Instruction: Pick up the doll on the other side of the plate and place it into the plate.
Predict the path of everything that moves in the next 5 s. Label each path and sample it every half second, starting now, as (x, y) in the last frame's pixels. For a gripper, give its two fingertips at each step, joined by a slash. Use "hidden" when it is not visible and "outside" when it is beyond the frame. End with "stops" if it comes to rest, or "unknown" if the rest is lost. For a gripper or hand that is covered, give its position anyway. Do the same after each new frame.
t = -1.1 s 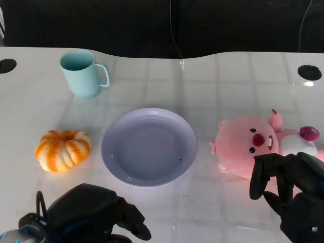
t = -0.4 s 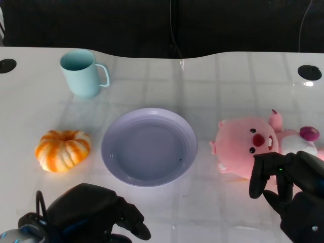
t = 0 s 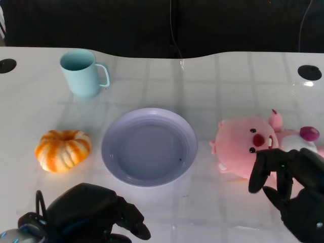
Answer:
pink plush doll: (266, 150) (266, 150) (266, 150) (267, 144) (267, 139) (263, 136) (261, 133) (238, 111) (172, 106) (149, 133) (153, 140)
left gripper: (130, 241)/(148, 237) (129, 241)/(147, 238) (130, 242)/(148, 240) (132, 242)/(151, 241) (133, 242)/(154, 241) (136, 242)/(157, 241) (135, 242)/(156, 241) (136, 242)/(157, 242) (138, 242)/(160, 242) (141, 242)/(163, 242) (142, 242)/(165, 242)
right gripper: (264, 188)/(253, 191) (263, 165)/(251, 130) (278, 175)/(273, 114) (275, 164)/(278, 120) (270, 154)/(279, 123) (262, 150)/(273, 121) (262, 149)/(272, 119) (243, 134)/(252, 97) (185, 129)/(186, 88) (164, 134)/(156, 103) (159, 131)/(146, 97)

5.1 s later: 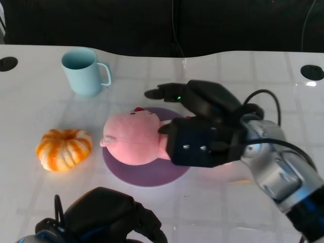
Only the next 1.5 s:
left gripper: (142, 242)/(165, 242) (143, 242)/(164, 240) (140, 242)/(160, 241) (136, 242)/(155, 240)
right gripper: (158, 131)/(145, 94) (201, 135)/(187, 102) (246, 167)/(229, 155) (270, 199)/(257, 202)

